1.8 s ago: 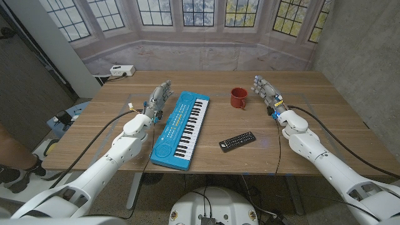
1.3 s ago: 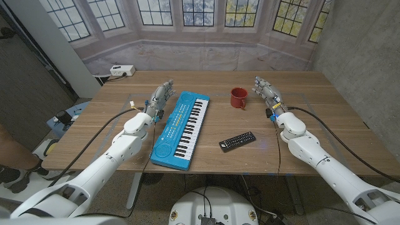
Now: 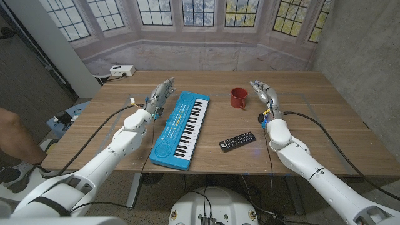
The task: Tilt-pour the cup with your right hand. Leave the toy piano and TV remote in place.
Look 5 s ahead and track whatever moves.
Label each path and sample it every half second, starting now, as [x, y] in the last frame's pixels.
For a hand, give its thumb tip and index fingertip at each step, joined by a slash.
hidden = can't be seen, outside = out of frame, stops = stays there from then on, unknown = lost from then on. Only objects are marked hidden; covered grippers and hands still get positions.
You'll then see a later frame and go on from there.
right robot hand: [251, 83]/[256, 81] [251, 86]/[258, 84] [247, 90]/[257, 87] [243, 94]/[254, 91] [239, 96]/[251, 92] [236, 98]/[249, 94] [236, 101]/[248, 97] [237, 103]/[248, 99] stops

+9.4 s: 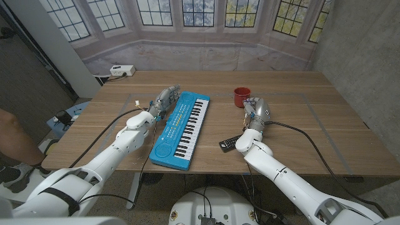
red mug: [242, 97] [244, 97] [245, 97] [247, 96] [249, 94] [251, 91] [252, 89] [250, 90] [249, 90] stops
left robot hand: [177, 86]/[180, 87] [178, 86]/[180, 87] [178, 86]/[180, 87] [178, 87]/[181, 88] [179, 86]/[181, 88] [180, 87]/[182, 88] [180, 86]/[182, 87] [178, 83]/[180, 84] [173, 81]/[176, 82] stops
right robot hand: [244, 102]/[244, 100] [245, 100]/[246, 99] [246, 99]/[247, 97] [248, 97]/[248, 96] [249, 95]/[250, 93] [251, 92]/[252, 90] [252, 90]/[253, 89] [251, 90]/[252, 88] stops

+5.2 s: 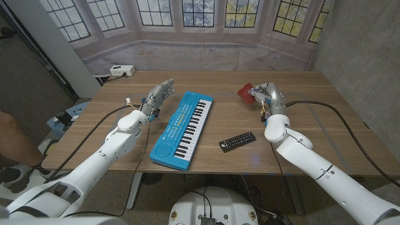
red mug: [248, 94] [251, 96] [254, 98] [257, 99] [261, 100] [264, 101] [267, 103] [270, 104] [268, 103] [265, 102] [260, 99]
right robot hand: [249, 91]/[251, 89] [251, 93]/[254, 91] [254, 94]/[257, 92] [256, 95]/[259, 92] [259, 96]/[262, 93] [262, 97]/[266, 94] [265, 99]/[268, 95] [267, 99]/[270, 96] [266, 99]/[269, 96] [263, 98]/[266, 95] [259, 95]/[262, 92]

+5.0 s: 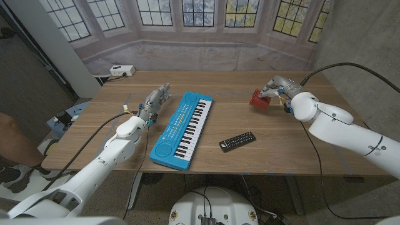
red mug: [260, 99] [255, 96] [250, 91] [246, 87] [243, 85] [240, 84] [239, 84] [240, 86] [242, 89] [244, 92] [245, 93]
right robot hand: [259, 95]/[262, 92] [254, 91]/[258, 89] [250, 87]/[253, 85] [246, 84]/[250, 82] [245, 83]/[247, 81] [243, 82]/[245, 80] [241, 83]/[244, 81] [242, 85]/[244, 83] [244, 89]/[247, 88] [246, 92]/[248, 91] [246, 92]/[249, 91]

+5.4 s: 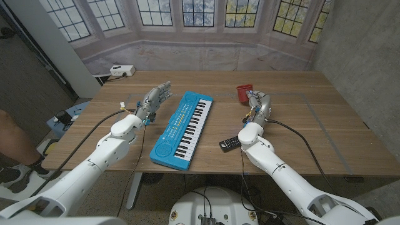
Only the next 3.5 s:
right robot hand: [247, 92]/[249, 91] [246, 94]/[249, 92] [245, 95]/[248, 94] [244, 96]/[247, 95] [243, 97]/[247, 96] stops

